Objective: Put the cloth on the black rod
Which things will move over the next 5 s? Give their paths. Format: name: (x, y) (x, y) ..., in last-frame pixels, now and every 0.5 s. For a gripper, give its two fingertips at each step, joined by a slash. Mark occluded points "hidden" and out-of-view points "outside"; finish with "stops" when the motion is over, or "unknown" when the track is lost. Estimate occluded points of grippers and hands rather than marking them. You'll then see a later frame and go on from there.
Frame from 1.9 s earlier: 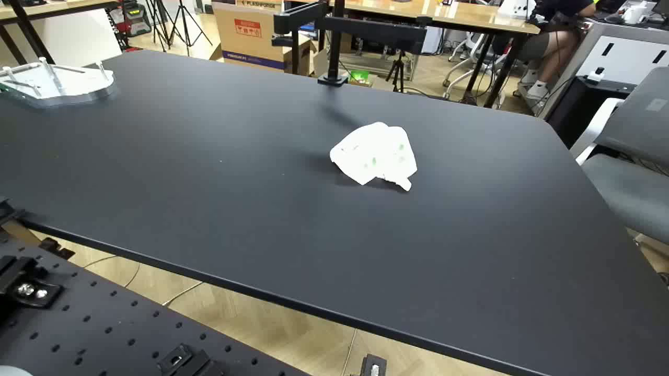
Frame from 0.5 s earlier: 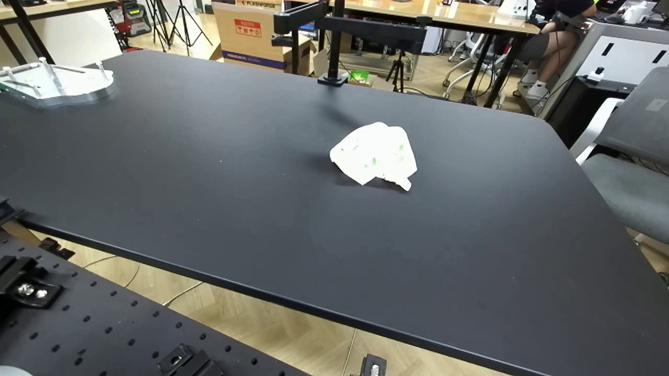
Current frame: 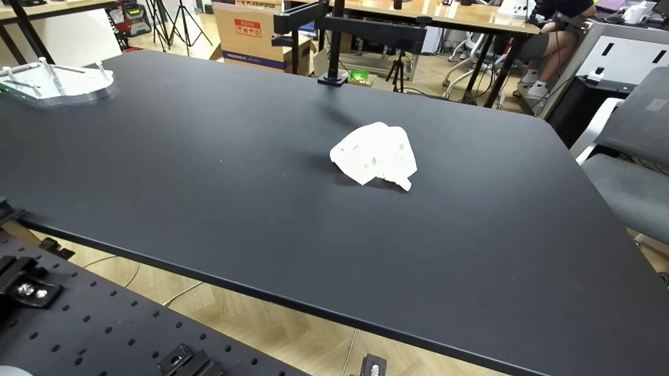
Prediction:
white cloth with green pattern: (375, 155) (375, 155) (375, 155) (375, 155) (375, 155) (375, 155) (376, 155) (378, 156) (380, 140) (370, 76) (349, 39)
black two-finger gripper: outside outside (379, 59)/(438, 55) (378, 115)/(434, 115) (365, 136)/(417, 136) (361, 137)/(411, 136) (368, 137)/(401, 138) (378, 135)/(391, 136) (383, 114)/(389, 115) (374, 45)/(381, 46) outside

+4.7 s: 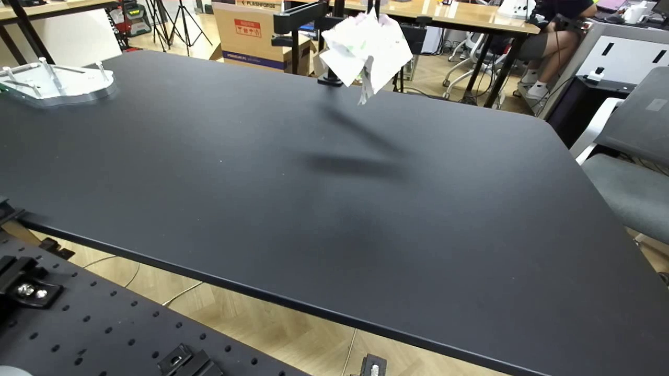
white cloth with green pattern: (366, 50) (341, 33) (316, 16) (299, 5) (295, 5) (266, 12) (239, 20) (266, 9) (303, 6) (319, 14) (314, 16)

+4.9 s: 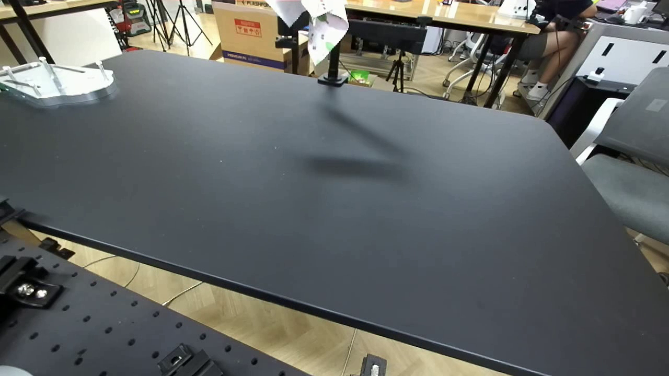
white cloth with green pattern: (315, 16) (308, 21) (302, 27) (301, 30) (308, 28) (305, 26) (300, 23) (298, 26) (299, 27) (296, 28) (295, 33)

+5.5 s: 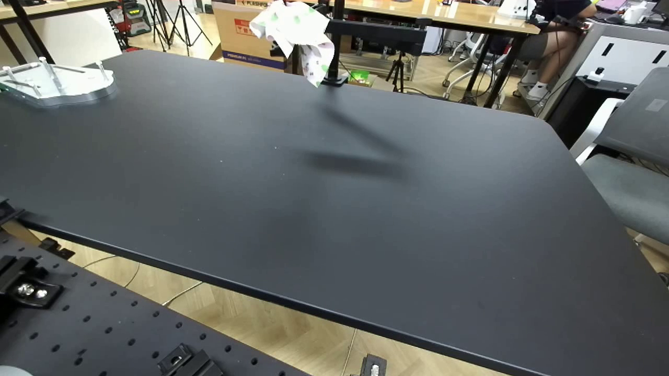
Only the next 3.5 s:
white cloth with green pattern: (298, 33) (298, 34) (300, 31) (304, 26) stops
black two-finger gripper: (280, 6)/(286, 5) (278, 9)/(284, 8) (269, 11)/(287, 7) (256, 17)/(298, 6) (249, 25)/(313, 7) outside outside outside

